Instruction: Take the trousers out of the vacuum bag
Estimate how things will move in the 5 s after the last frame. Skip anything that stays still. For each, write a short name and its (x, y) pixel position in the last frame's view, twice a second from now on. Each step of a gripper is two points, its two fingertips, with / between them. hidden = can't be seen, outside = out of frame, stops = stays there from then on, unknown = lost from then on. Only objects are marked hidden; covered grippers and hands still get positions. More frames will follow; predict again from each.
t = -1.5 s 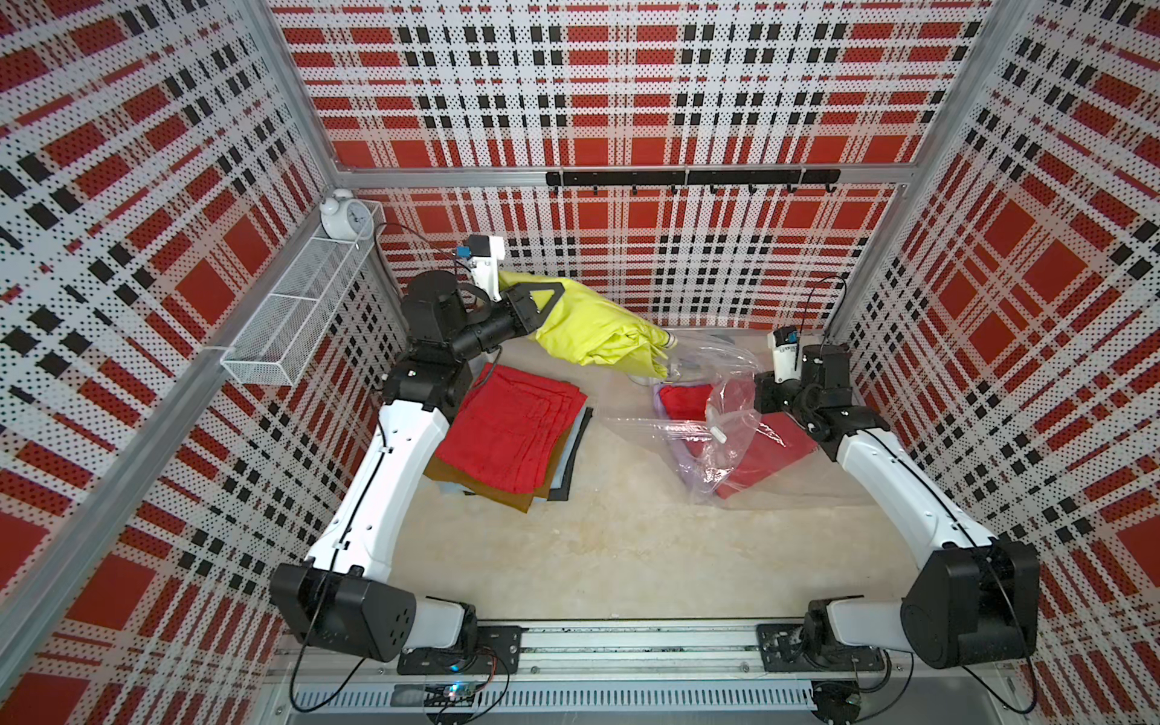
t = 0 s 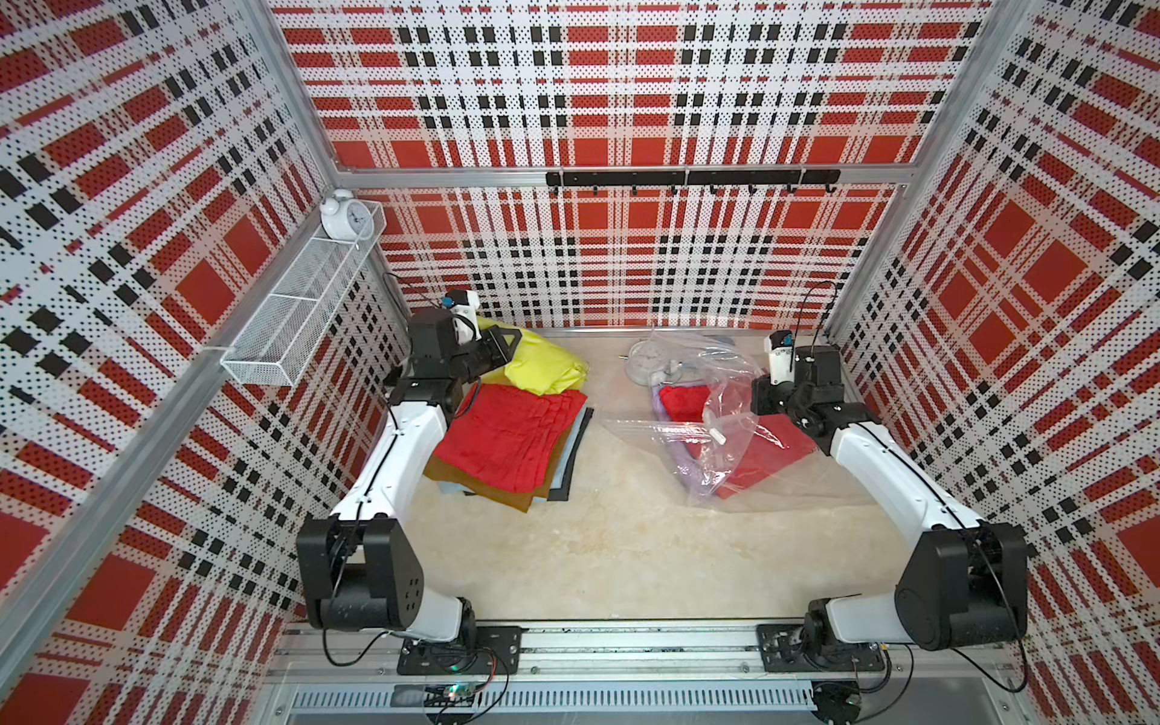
yellow trousers: (531, 362) (528, 377) (525, 391) (522, 405) (518, 415) (513, 419) (510, 422) (507, 426) stops
robot's left gripper: (515, 335)/(518, 333) (511, 356)/(514, 354) (502, 370)/(505, 368) (494, 396)/(497, 394) (493, 422)/(497, 420) (469, 450)/(486, 438) (431, 415)/(454, 402) (472, 441)/(493, 430) (478, 457)/(500, 445) (539, 395)/(571, 389) (626, 399)/(655, 400)
robot's right gripper: (754, 384)/(754, 384) (754, 384)/(754, 384) (753, 384)/(754, 384) (753, 384)/(754, 384) (752, 385)/(753, 385) (752, 384)/(752, 384) (751, 384)/(751, 384) (748, 381)/(748, 381) (746, 381)/(746, 381) (718, 374)/(718, 374) (699, 368)/(700, 368)

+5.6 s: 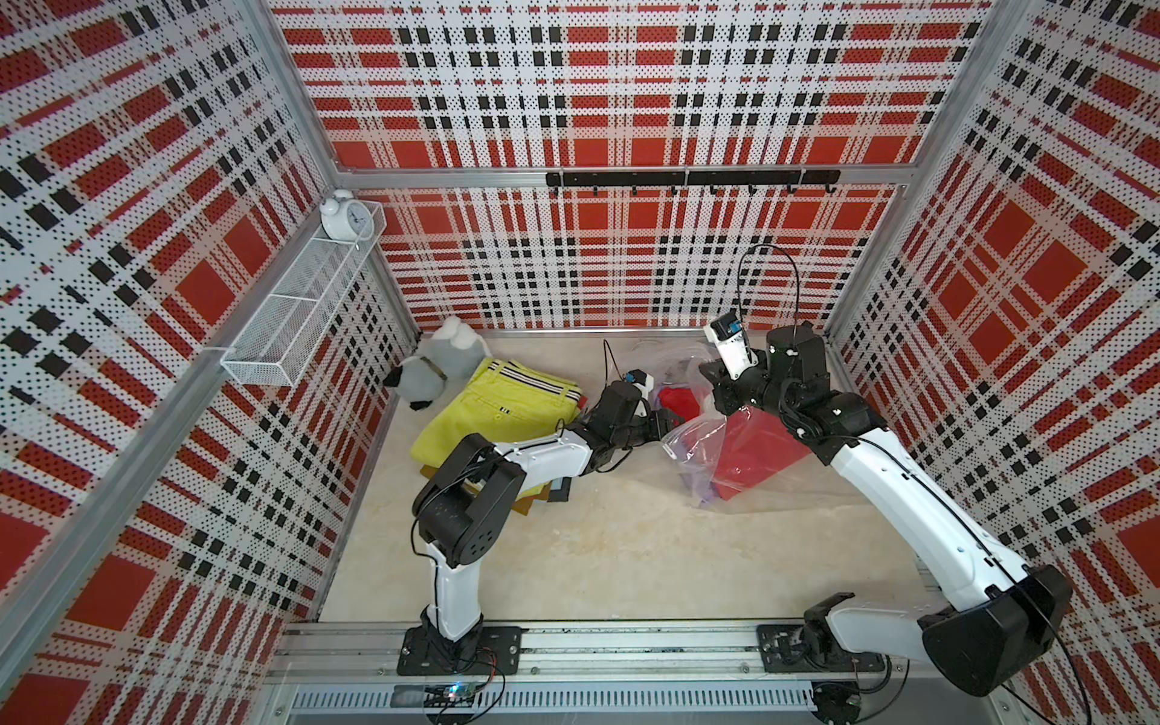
red trousers: (736, 435) (736, 435) (736, 435) (736, 435) (736, 435) (730, 431) (709, 422) (690, 423) (692, 423) (725, 420) (722, 429)
clear vacuum bag: (729, 426) (729, 426) (729, 426) (729, 426) (730, 426) (726, 425) (712, 426) (699, 430) (702, 430) (728, 423) (722, 426)
purple trousers: (729, 440) (729, 440) (729, 440) (729, 440) (729, 440) (722, 440) (702, 440) (688, 443) (691, 443) (721, 434) (717, 441)
robot's left gripper: (662, 426)/(685, 424) (678, 430)/(699, 427) (681, 435)/(703, 432) (682, 438)/(704, 435) (695, 435)/(697, 434) (685, 415)/(687, 415) (670, 407)/(672, 407) (633, 410)/(635, 410) (646, 412)/(648, 412) (692, 394)/(695, 394) (692, 410)/(695, 411)
robot's right gripper: (699, 368)/(700, 368) (700, 369)/(700, 369) (701, 372)/(702, 372) (702, 373)/(702, 373) (705, 374)/(705, 374) (710, 371)/(711, 371) (715, 370)/(715, 370) (716, 370)/(717, 370) (721, 371)/(721, 371) (761, 365)/(762, 365) (755, 371)/(755, 371)

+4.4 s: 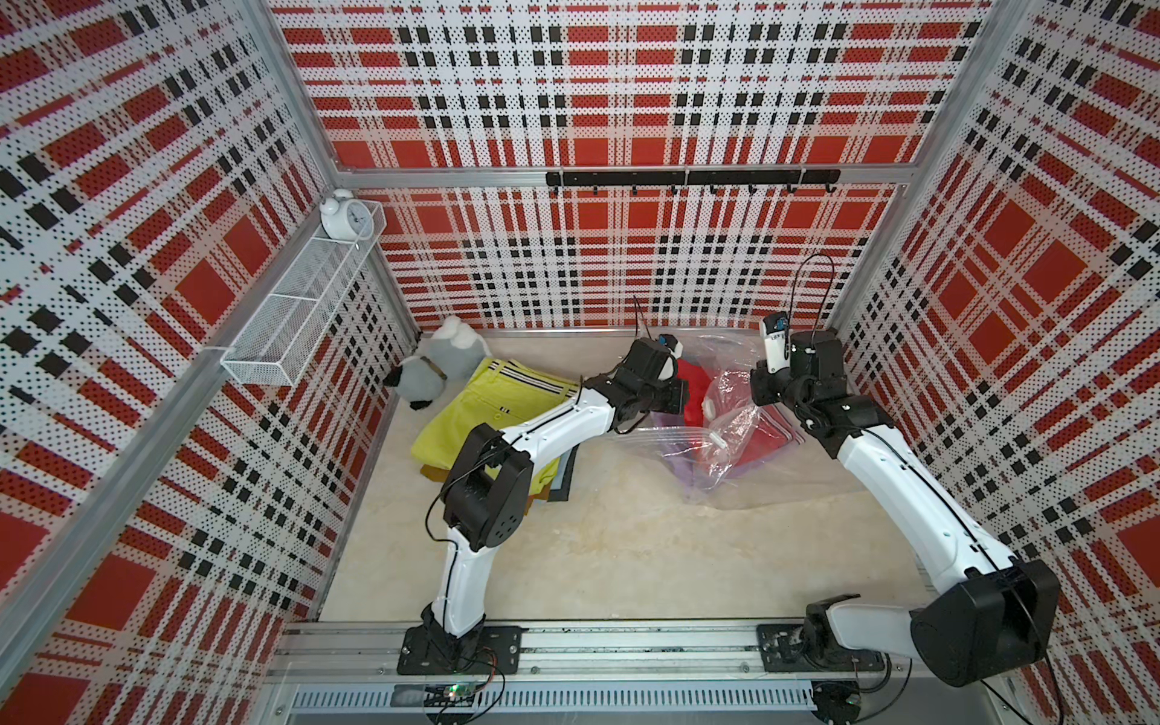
robot's left gripper: (687, 395)/(690, 396) (695, 409)/(698, 410) (674, 423)/(677, 424) (670, 438)/(678, 439) (662, 447)/(680, 445) (664, 451)/(683, 447) (673, 455)/(691, 449) (689, 446)/(705, 439) (700, 441)/(706, 438) (696, 437)/(699, 436) (701, 415)/(706, 415)

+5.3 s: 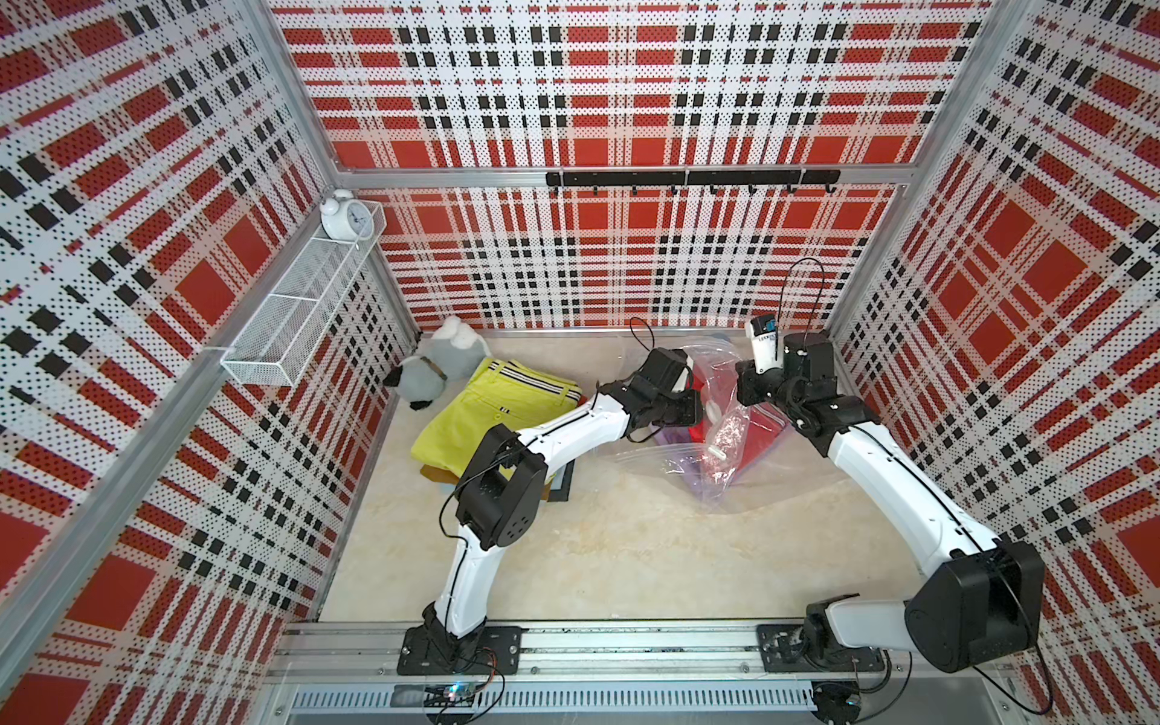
red trousers: (725, 424) (707, 423) (665, 402) (658, 391) (665, 382) (671, 369) (676, 343) (684, 321) (665, 307) (638, 293) (605, 283)
clear vacuum bag: (727, 424) (722, 422) (714, 416) (713, 413) (718, 410) (726, 406) (734, 400) (739, 402) (739, 406) stops
purple trousers: (723, 437) (717, 436) (708, 431) (704, 427) (708, 424) (715, 419) (723, 412) (728, 410) (730, 412) stops
robot's left gripper: (700, 410)/(704, 410) (696, 413)/(700, 413) (648, 385)/(652, 385) (648, 357)/(653, 357) (658, 345)/(662, 345) (661, 337)/(665, 336) (656, 304)/(659, 303) (661, 281)/(663, 279) (688, 286)/(691, 284) (629, 279)/(631, 276) (576, 244)/(578, 242)
robot's right gripper: (737, 366)/(738, 366) (735, 369)/(735, 368) (736, 372)/(737, 371) (740, 377)/(741, 376) (747, 378)/(747, 378) (765, 375)/(766, 375) (773, 372)/(774, 372) (764, 375)/(765, 375) (747, 380)/(747, 380) (759, 380)/(759, 380) (768, 381)/(769, 381)

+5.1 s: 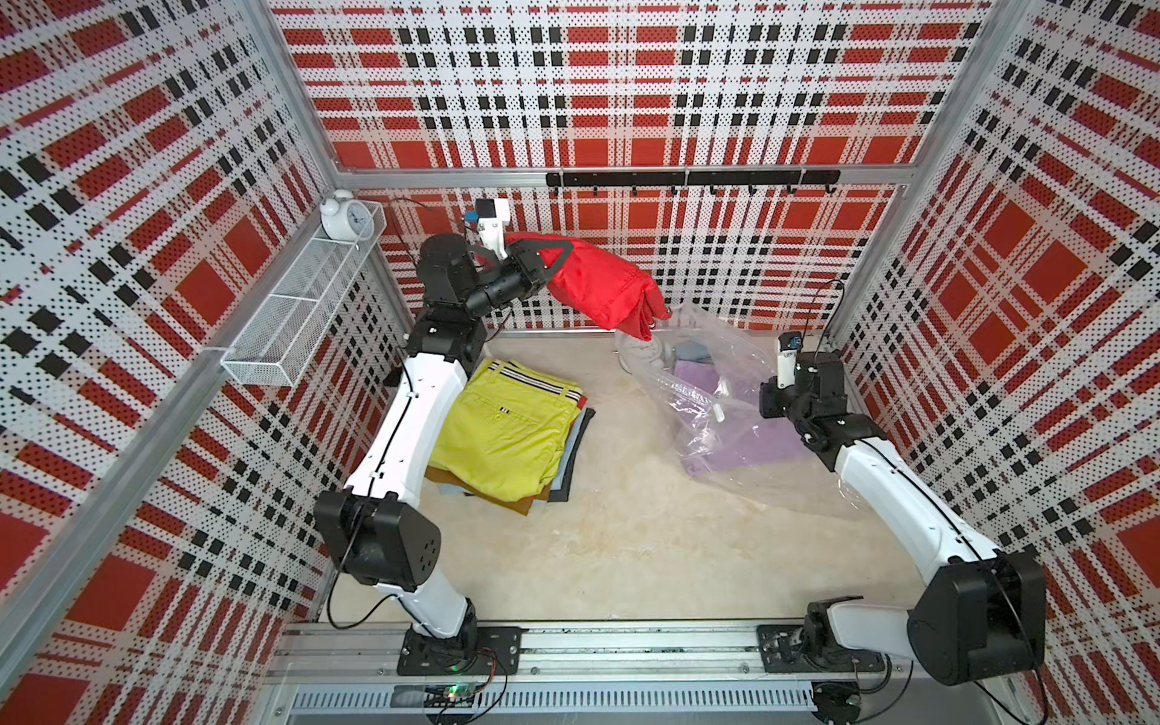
red trousers: (596, 283) (558, 307) (544, 344) (541, 359) (535, 359) (532, 353) (532, 353) (527, 374) (521, 389) (516, 404) (511, 414)
robot's left gripper: (567, 245)/(569, 242) (524, 275)/(527, 272) (520, 316)/(522, 313) (511, 340)/(514, 338) (497, 360)/(500, 358) (499, 321)/(502, 318) (510, 322)/(512, 319) (500, 353)/(503, 351) (495, 404)/(498, 401) (488, 434)/(491, 431) (447, 450)/(465, 435)

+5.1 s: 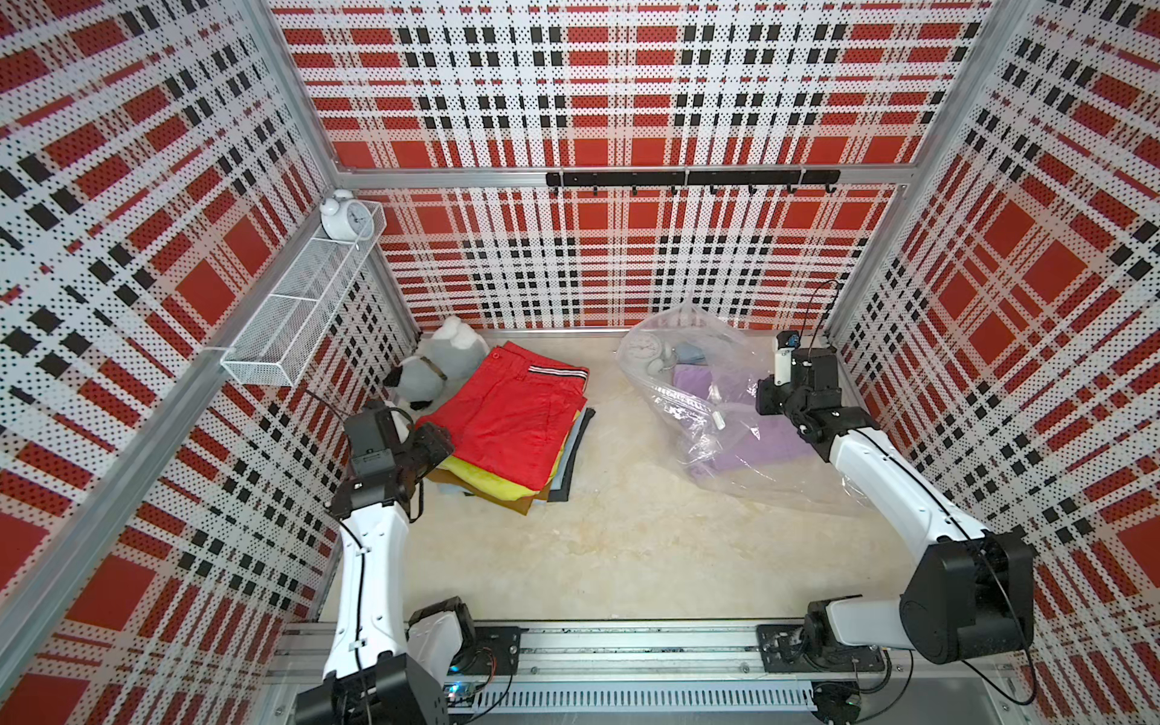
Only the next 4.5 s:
robot's left gripper: (427, 449)/(446, 432) (410, 423)/(434, 408) (492, 445)/(515, 434) (494, 428)/(520, 416) (587, 365)/(615, 362) (647, 393)/(673, 393) (659, 433)/(682, 429) (677, 432)/(698, 427) (685, 434)/(705, 429) (684, 438)/(704, 433)
robot's right gripper: (768, 382)/(768, 382) (768, 382)/(768, 382) (768, 383)/(768, 383) (762, 377)/(762, 377) (726, 363)/(727, 363) (707, 367)/(707, 367) (698, 368)/(698, 368) stops

